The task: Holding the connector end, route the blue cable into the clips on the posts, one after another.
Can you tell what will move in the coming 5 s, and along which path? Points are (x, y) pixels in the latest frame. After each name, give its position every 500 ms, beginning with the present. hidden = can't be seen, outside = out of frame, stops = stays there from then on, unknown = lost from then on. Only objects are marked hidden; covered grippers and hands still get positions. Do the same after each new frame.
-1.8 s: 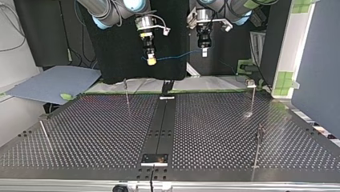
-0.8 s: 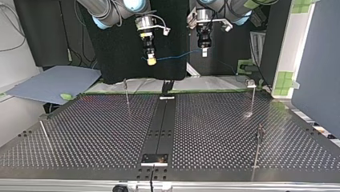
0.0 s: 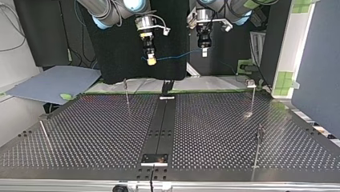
blue cable: (194, 51) (194, 51) (194, 51) (194, 51) (195, 51) (197, 51) (199, 51) (203, 51) (206, 52) (211, 59) (219, 69)
robot's left gripper: (205, 55) (205, 55) (205, 55) (205, 56) (205, 56) (207, 55) (208, 54) (206, 54) (214, 54) (219, 63) (232, 75)
robot's right gripper: (152, 61) (152, 61) (152, 61) (152, 61) (152, 61) (150, 59) (150, 51) (151, 53) (158, 63) (164, 76) (169, 81)

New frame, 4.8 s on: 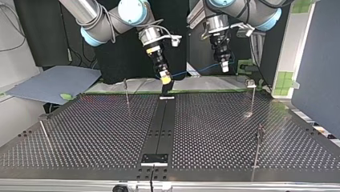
blue cable: (215, 65) (225, 75) (235, 81) (244, 94) (251, 109) (257, 120) (259, 125) (259, 128) stops
robot's left gripper: (226, 70) (244, 82) (254, 85) (268, 100) (283, 116) (290, 136) (292, 138) (290, 139) (287, 141) (284, 142) (290, 144)
robot's right gripper: (166, 79) (174, 84) (180, 90) (188, 100) (195, 110) (202, 113) (207, 118) (209, 121) (205, 122) (207, 123) (212, 121)

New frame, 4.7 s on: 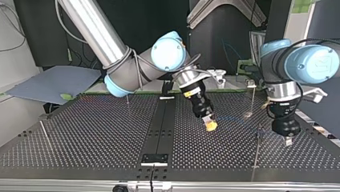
blue cable: (260, 128) (260, 128) (259, 128) (258, 128) (258, 127) (258, 126) (256, 126) (255, 125) (257, 125) (257, 127) (254, 133)
robot's left gripper: (289, 143) (289, 142) (286, 138) (283, 138) (280, 136) (283, 135) (284, 133) (280, 134) (286, 140) (284, 148) (282, 151)
robot's right gripper: (211, 122) (210, 121) (208, 121) (206, 122) (205, 122) (207, 121) (206, 119) (202, 122) (200, 124) (204, 128) (197, 135)

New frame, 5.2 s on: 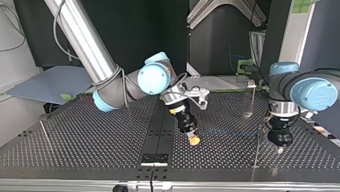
robot's left gripper: (280, 151) (281, 155) (282, 156) (283, 154) (284, 143) (284, 126) (278, 112) (269, 114) (249, 112) (242, 123) (240, 131)

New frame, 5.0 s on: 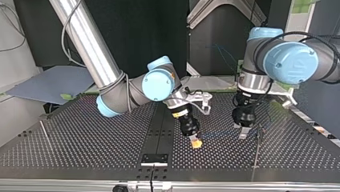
blue cable: (258, 131) (258, 131) (258, 132) (258, 132) (258, 132) (258, 132) (256, 127) (253, 126) (250, 126) (246, 125) (242, 124)
robot's left gripper: (240, 131) (240, 140) (240, 144) (237, 143) (241, 143) (242, 140) (231, 131) (226, 126) (219, 118) (207, 111) (202, 101)
robot's right gripper: (197, 139) (197, 139) (197, 139) (197, 138) (197, 138) (195, 137) (189, 130) (183, 124) (179, 116) (172, 107) (166, 101)

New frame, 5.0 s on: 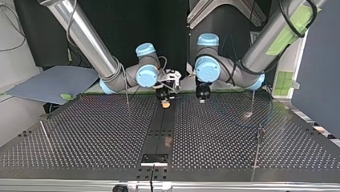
blue cable: (242, 124) (238, 122) (234, 121) (230, 119) (226, 116) (223, 114) (220, 112) (216, 109) (213, 107) (210, 104) (208, 103)
robot's left gripper: (202, 101) (194, 98) (187, 90) (180, 85) (173, 78) (165, 70) (161, 65) (156, 65) (151, 60) (141, 67) (139, 70)
robot's right gripper: (166, 101) (161, 95) (157, 90) (152, 84) (148, 79) (143, 73) (138, 67) (130, 61) (120, 68) (116, 69) (110, 69)

